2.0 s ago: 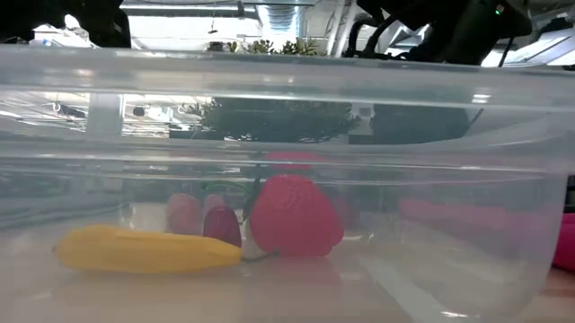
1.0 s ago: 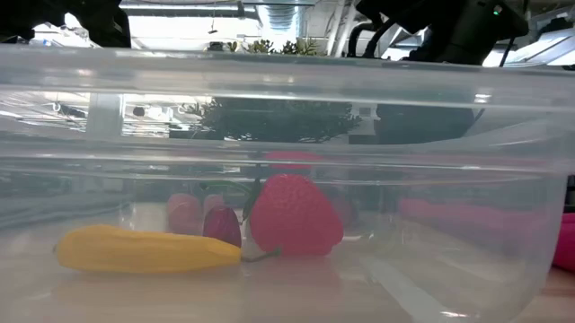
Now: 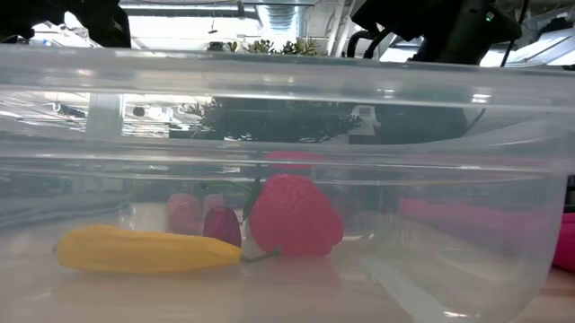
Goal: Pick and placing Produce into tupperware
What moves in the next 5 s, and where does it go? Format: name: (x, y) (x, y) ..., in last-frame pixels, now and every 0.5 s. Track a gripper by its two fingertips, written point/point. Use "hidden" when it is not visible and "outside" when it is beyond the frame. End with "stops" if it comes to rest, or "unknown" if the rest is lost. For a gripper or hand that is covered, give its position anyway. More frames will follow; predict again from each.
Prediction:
robot's right gripper: (365, 198)/(365, 198) (364, 198)/(364, 198) (350, 196)/(362, 200) (338, 189)/(350, 194) (336, 211)/(348, 215) (342, 213)/(347, 214) (343, 196)/(345, 197) (333, 177)/(347, 178) (348, 163)/(363, 167) (327, 170)/(340, 174) (328, 197)/(341, 200)

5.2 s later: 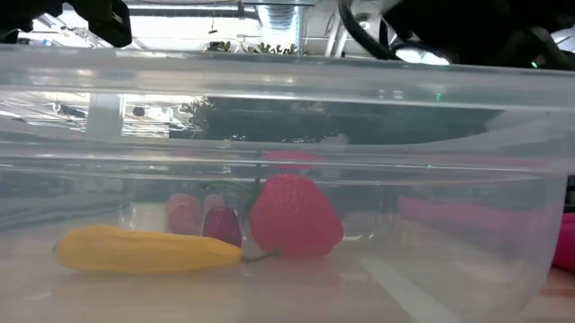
robot's right gripper: (326, 197)/(339, 200) (337, 207)/(348, 207) (345, 218)/(353, 208) (364, 159)/(367, 156) (420, 150)/(418, 147) (410, 148)/(401, 152) (348, 131)/(343, 134) (353, 186)/(348, 186) (347, 191)/(342, 190) (348, 179)/(340, 182) (352, 151)/(344, 155)

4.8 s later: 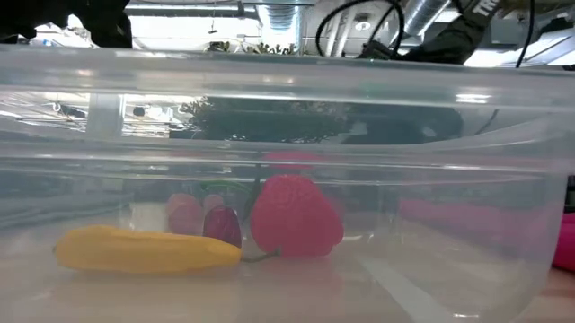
red toy strawberry: (325, 210) (325, 210) (325, 210) (325, 210) (325, 210) (325, 210) (325, 210) (324, 210) (323, 210) (332, 200) (348, 180)
robot's right gripper: (359, 181)/(351, 185) (357, 155)/(350, 158) (347, 184)/(342, 186) (342, 192)/(337, 193) (342, 189)/(336, 191) (340, 188)/(335, 189) (340, 189)/(336, 190) (340, 192)/(339, 192) (340, 193)/(340, 193) (345, 186)/(345, 186) (373, 172)/(373, 172)

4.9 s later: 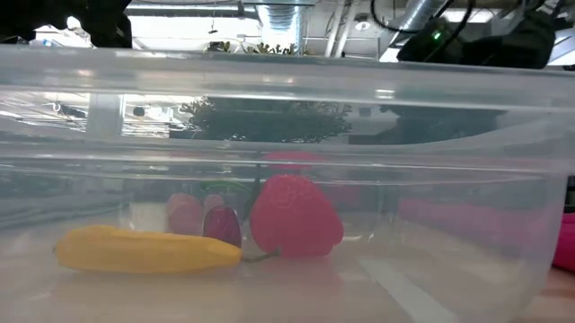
red toy strawberry: (340, 192) (381, 134) (367, 56) (352, 88) (360, 179) (371, 232) stops
robot's left gripper: outside outside outside outside outside outside outside outside (157, 2)/outside (144, 46)/(134, 22) (128, 72)/(115, 45)
robot's right gripper: (366, 175)/(366, 175) (407, 119)/(407, 119) (403, 44)/(403, 44) (387, 53)/(387, 53) (390, 55)/(369, 72) (361, 46)/(352, 54) (372, 94)/(371, 94) (368, 161)/(368, 160) (402, 59)/(399, 64) outside (468, 63)/(461, 69)

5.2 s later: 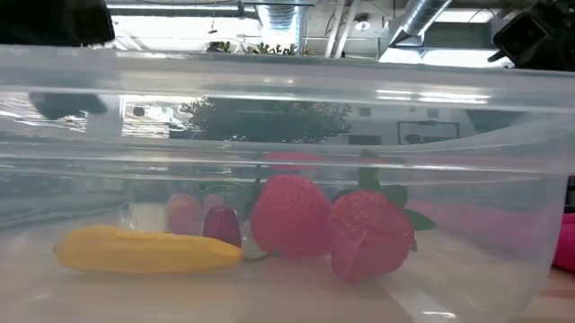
robot's left gripper: (106, 108)/(95, 78) (36, 165)/(35, 142) outside/(0, 156) outside outside outside outside outside (55, 145)/(55, 143) (23, 173)/(31, 156) outside
robot's right gripper: (478, 81)/(470, 87) (485, 115)/(477, 120) (472, 123)/(466, 128) stops

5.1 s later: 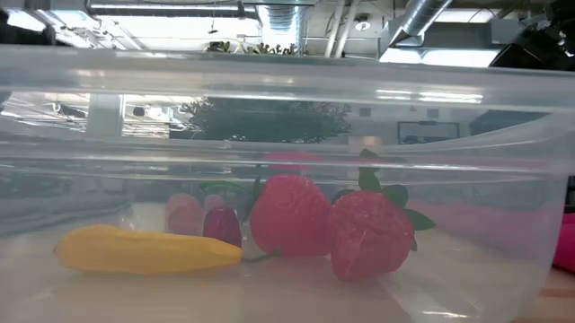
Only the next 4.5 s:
robot's left gripper: outside outside outside outside outside (12, 194)/(12, 194) (59, 195)/(64, 196) (62, 201)/(66, 202) (63, 201)/(67, 201) (59, 205)/(62, 206)

